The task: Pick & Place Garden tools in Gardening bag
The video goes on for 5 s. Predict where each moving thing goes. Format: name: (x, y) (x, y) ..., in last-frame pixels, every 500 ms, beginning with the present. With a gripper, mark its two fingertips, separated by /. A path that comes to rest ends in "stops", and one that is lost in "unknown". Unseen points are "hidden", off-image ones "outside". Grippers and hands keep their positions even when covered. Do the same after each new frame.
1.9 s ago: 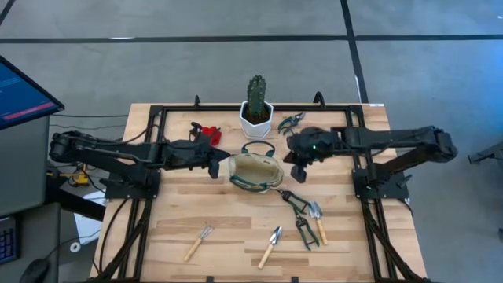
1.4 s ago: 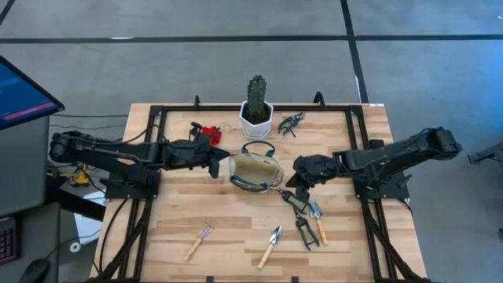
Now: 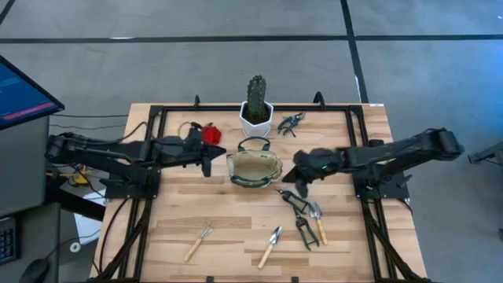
robot's left gripper: (226, 149)/(226, 149) (217, 156)/(217, 156) (217, 163)/(217, 163) (217, 160)/(217, 161) (217, 159)/(217, 159) (211, 168)/(211, 168) (206, 215)/(206, 215) (200, 231)/(200, 231) (194, 249)/(194, 249) (195, 243)/(196, 243) (193, 240)/(198, 243)
robot's right gripper: (282, 180)/(282, 180) (297, 167)/(297, 167) (297, 170)/(297, 170) (293, 173)/(293, 173) (289, 174)/(289, 174) (290, 173)/(290, 173) (289, 169)/(289, 169) (290, 168)/(290, 168) (294, 175)/(294, 175) stops

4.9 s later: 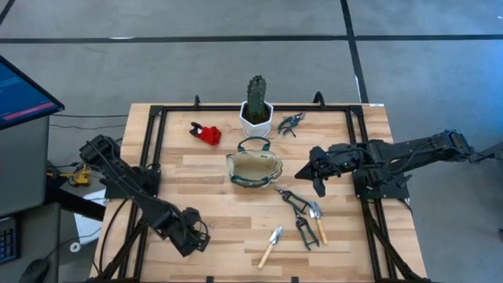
small wooden-handled rake: (198, 243) (198, 243) (198, 243) (198, 243) (198, 243) (197, 241) (197, 232) (199, 215) (209, 193) (228, 168) (235, 155)
robot's left gripper: (192, 241)/(197, 243) (197, 241)/(202, 244) (198, 242)/(203, 244) (200, 241)/(205, 243) (201, 241)/(204, 242) (201, 242)/(204, 243) (191, 234)/(193, 235) (199, 211)/(200, 212) (211, 189)/(212, 191) (229, 165)/(230, 166) (232, 149)/(233, 150)

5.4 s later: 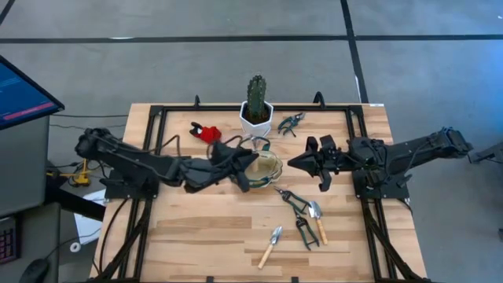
small wooden-handled rake: (255, 157) (256, 155) (258, 155) (260, 156) (268, 156) (268, 155) (268, 154) (271, 152) (277, 149) (269, 154) (252, 155)
robot's left gripper: (256, 150)/(257, 152) (257, 146)/(259, 148) (258, 149)/(260, 151) (260, 151)/(262, 153) (267, 154)/(269, 156) (268, 154)/(270, 156) (268, 153)/(270, 155) (267, 151)/(272, 156) (260, 152)/(264, 161) (227, 146)/(229, 154) (206, 147)/(207, 154)
robot's right gripper: (288, 163)/(288, 163) (278, 156)/(278, 156) (266, 159)/(268, 150) (264, 152)/(269, 140) (264, 150)/(268, 139) (265, 144)/(267, 138) (266, 141)/(266, 141) (266, 141)/(266, 141) (280, 133)/(280, 133) (267, 145)/(267, 145) (245, 145)/(245, 145)

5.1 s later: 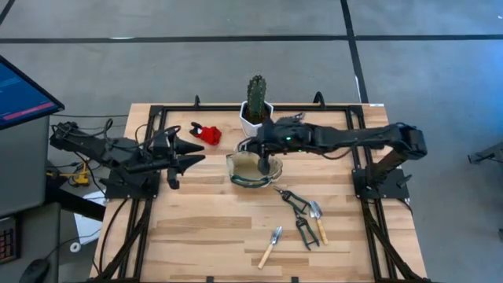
small wooden-handled rake: (248, 155) (250, 160) (251, 166) (251, 167) (252, 172) stops
robot's right gripper: (242, 148)/(242, 148) (245, 159)/(245, 159) (244, 165)/(244, 165) (248, 161)/(248, 161) (249, 163)/(249, 162) (247, 160)/(247, 155) (260, 137)/(260, 136) (279, 142)/(279, 142) (282, 147)/(282, 147) (296, 157)/(296, 157) (301, 167)/(301, 167)

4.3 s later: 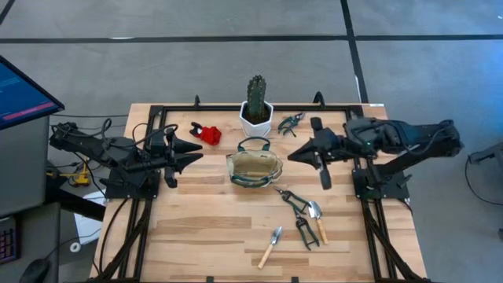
robot's right gripper: (288, 158)/(288, 158) (304, 164)/(304, 164) (298, 169)/(298, 169) (296, 163)/(296, 163) (296, 162)/(296, 162) (296, 162)/(296, 162) (296, 162)/(296, 162) (295, 163)/(295, 163) (290, 167)/(290, 167) (299, 173)/(299, 173) (319, 173)/(319, 173)

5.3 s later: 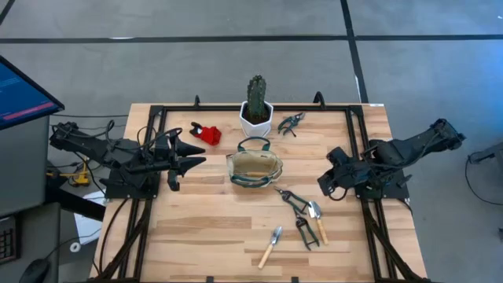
robot's left gripper: (205, 150)/(206, 157) (205, 150)/(206, 157) (205, 150)/(206, 157) (206, 150)/(206, 157) (206, 151)/(206, 157) (206, 151)/(206, 157) (206, 151)/(206, 157) (206, 151)/(206, 157) (206, 151)/(206, 157) (209, 153)/(210, 160) (216, 159)/(217, 166)
robot's right gripper: (319, 181)/(319, 181) (306, 197)/(306, 197) (301, 198)/(301, 198) (298, 192)/(298, 192) (302, 196)/(302, 196) (302, 192)/(302, 192) (300, 194)/(303, 188) (299, 194)/(303, 189) (298, 197)/(302, 192) (297, 202)/(301, 197) (299, 201)/(300, 198)

